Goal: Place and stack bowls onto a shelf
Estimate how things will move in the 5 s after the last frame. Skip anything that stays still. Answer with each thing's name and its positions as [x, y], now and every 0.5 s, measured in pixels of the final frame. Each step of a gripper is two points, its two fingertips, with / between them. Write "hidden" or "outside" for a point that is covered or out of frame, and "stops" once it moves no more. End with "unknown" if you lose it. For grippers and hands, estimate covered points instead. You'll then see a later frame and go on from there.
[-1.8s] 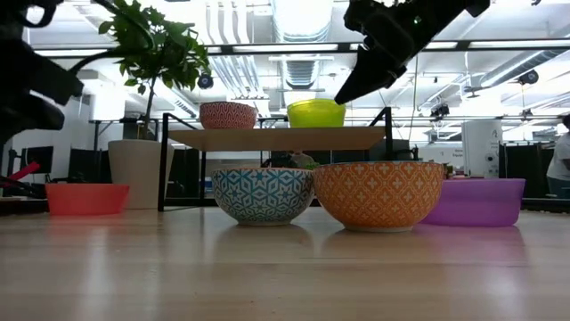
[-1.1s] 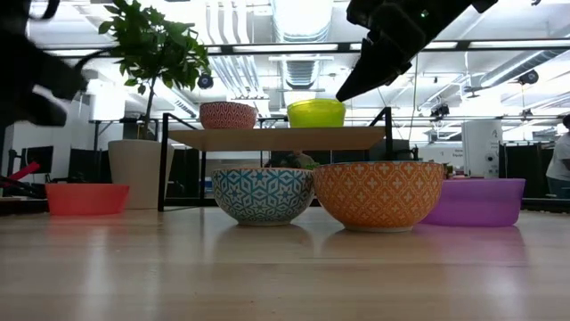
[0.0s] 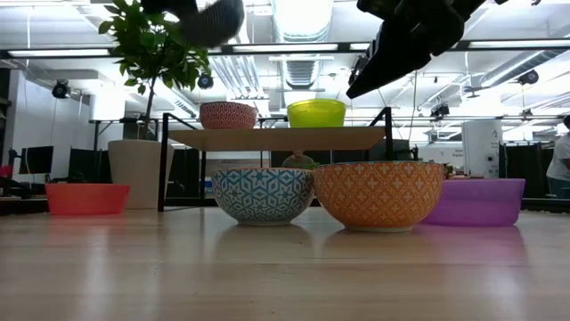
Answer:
dark patterned bowl with yellow inside: [212, 20] [217, 51] [222, 82] [224, 103] stops
robot's left gripper: [201, 34]/[202, 34] [204, 78]/[204, 77] [212, 92]/[213, 92] [212, 98]/[214, 98] [214, 90]/[218, 89] [227, 67]/[230, 66] [239, 73]/[239, 73] [248, 89]/[248, 89] stops

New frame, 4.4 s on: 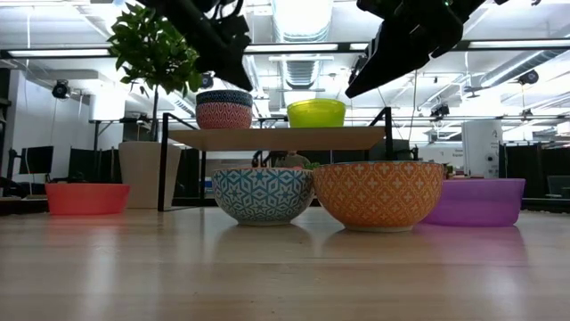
purple plastic bowl: [470, 202] [470, 202] [470, 202] [470, 202] [470, 202] [470, 202] [478, 201] [460, 108] [350, 19] [321, 47] [317, 88]
robot's left gripper: [250, 89]/[250, 89] [249, 91]/[249, 91] [249, 62]/[249, 62] [195, 39]/[195, 39] [168, 78]/[168, 78] [172, 80]/[172, 80] [176, 76]/[176, 76] [184, 68]/[184, 68] [198, 52]/[198, 52] stops
robot's right gripper: [350, 91]/[349, 91] [350, 91]/[350, 92] [350, 91]/[350, 92] [357, 74]/[356, 76] [437, 86]/[436, 87] [495, 158]/[480, 161] [503, 199]/[501, 199] [478, 100]/[478, 100] outside [321, 32]/[321, 32] [319, 78]/[319, 78]

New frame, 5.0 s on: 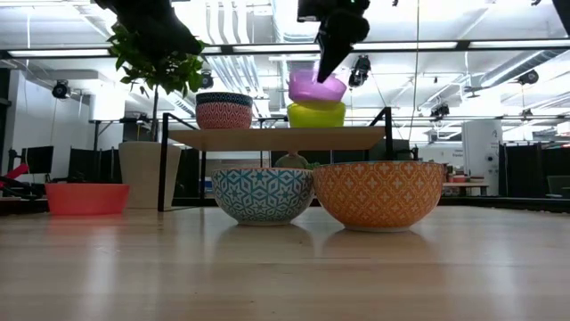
purple plastic bowl: [317, 88] [317, 93] [317, 94] [318, 106] stops
red plastic bowl: [87, 199] [87, 199] [87, 199] [87, 199] [87, 199] [87, 199] [87, 199] [87, 199] [87, 199] [94, 181] [163, 109]
robot's left gripper: [199, 50]/[199, 50] [199, 50]/[199, 50] [199, 50]/[199, 50] [200, 48]/[200, 48] [196, 56]/[196, 56] [113, 131]/[113, 131] [89, 169]/[89, 169] [93, 176]/[99, 179] [99, 197]/[104, 201] [96, 199]/[97, 199] [148, 107]/[148, 107]
robot's right gripper: [319, 78]/[319, 78] [320, 81]/[320, 81] [311, 62]/[311, 63] [291, 76]/[291, 76] [292, 60]/[292, 60] [329, 37]/[329, 37] [347, 15]/[347, 15] [345, 23]/[345, 23] [346, 25]/[346, 25] [358, 33]/[358, 33] [373, 50]/[373, 50]

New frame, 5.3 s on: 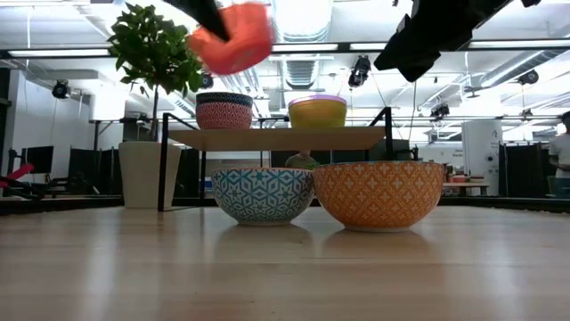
red plastic bowl: [232, 39] [264, 54] [297, 69] [313, 83] [317, 99] [318, 106] stops
robot's left gripper: [228, 39]/[228, 39] [292, 57]/[292, 57] [314, 74]/[314, 74] [315, 78]/[316, 79] [305, 63]/[306, 64] [262, 34]/[263, 30] [229, 30]/[227, 22] [233, 103]/[227, 97] [244, 139]/[229, 131] [247, 159]/[231, 156] [233, 221]/[218, 226]
robot's right gripper: [380, 61]/[380, 61] [383, 59]/[383, 59] [383, 54]/[383, 54] [382, 54]/[382, 54] [378, 47]/[378, 47] [358, 11]/[358, 11] [330, 37]/[330, 37] [334, 29]/[334, 29] [338, 40]/[338, 40] [342, 37]/[342, 37] [344, 35]/[344, 35]

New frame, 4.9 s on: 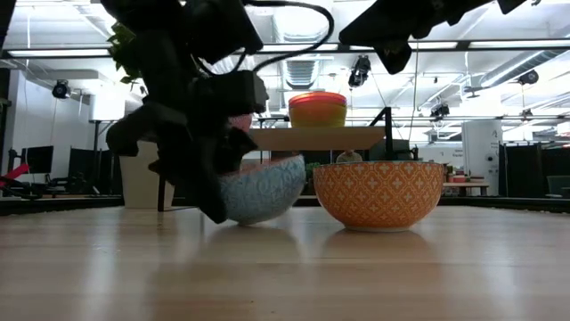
blue star-patterned bowl: [256, 191] [255, 188] [223, 160] [216, 64] [219, 48] [223, 75] [225, 86] stops
robot's left gripper: [234, 215]/[219, 220] [232, 209]/[230, 209] [209, 163]/[208, 164] [211, 65]/[210, 65] [221, 36]/[221, 36] [224, 80]/[224, 80] [227, 92]/[226, 92] [224, 82]/[221, 82] [237, 51]/[234, 48] [234, 73]/[234, 73] [235, 77]/[235, 77]
robot's right gripper: [344, 35]/[344, 35] [341, 49]/[341, 49] [339, 61]/[339, 61] [342, 65]/[342, 65] [346, 72]/[346, 72] [347, 77]/[347, 77] stops

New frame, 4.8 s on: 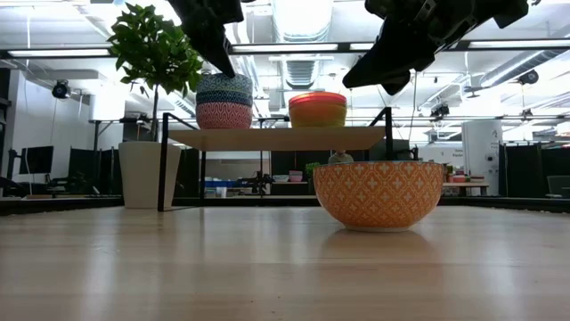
orange patterned bowl: [379, 195] [379, 195] [379, 195] [379, 195] [379, 195] [379, 195] [379, 195] [379, 195] [379, 195] [323, 128] [268, 57]
robot's left gripper: [233, 77]/[233, 77] [256, 55]/[256, 55] [255, 84]/[255, 84] [249, 55]/[249, 55] [218, 7]/[217, 7] outside [190, 5]/[190, 5] [191, 8]/[191, 8] [190, 10]/[190, 10] [192, 12]/[192, 12] outside
robot's right gripper: [348, 80]/[348, 80] [348, 80]/[348, 80] [348, 79]/[348, 79] [348, 79]/[348, 79] [346, 38]/[346, 38] [359, 78]/[359, 78] [363, 102]/[360, 108] [366, 141]/[364, 143] [363, 182]/[364, 182] [357, 173]/[357, 173] [272, 56]/[273, 56]

